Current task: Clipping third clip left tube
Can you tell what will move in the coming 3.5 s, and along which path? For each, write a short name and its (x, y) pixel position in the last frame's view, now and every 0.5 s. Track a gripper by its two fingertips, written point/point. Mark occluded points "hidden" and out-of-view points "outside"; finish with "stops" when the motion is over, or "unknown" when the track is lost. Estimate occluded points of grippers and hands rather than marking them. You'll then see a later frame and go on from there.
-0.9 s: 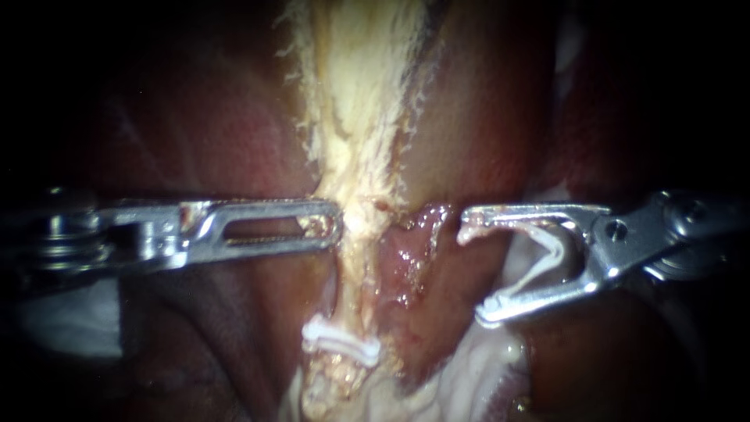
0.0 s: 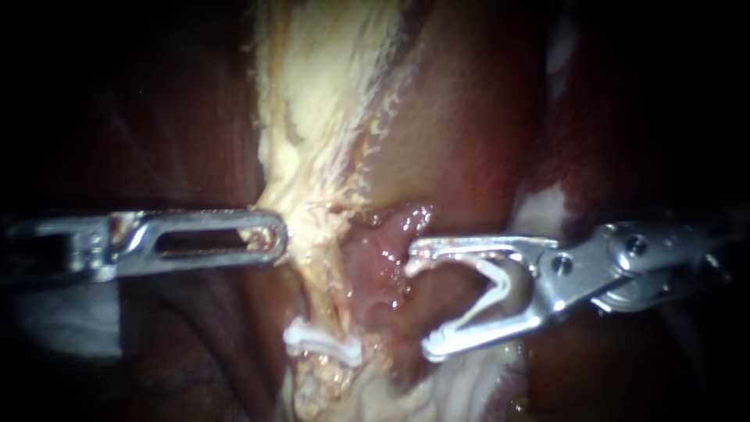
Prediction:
white surgical clip: (469, 295) (413, 302) (357, 308) (327, 334) (305, 338) (287, 325) (294, 307) (305, 299)
left gripper: (287, 237)/(282, 229) (282, 245)/(277, 236) (276, 253)/(271, 242) stops
right gripper: (409, 252)/(425, 352) (358, 262)/(372, 353) (307, 271)/(319, 355) (278, 300)/(292, 381) (253, 309)/(268, 386) (233, 299)/(247, 369) (239, 286)/(251, 348) (255, 298)/(258, 319)

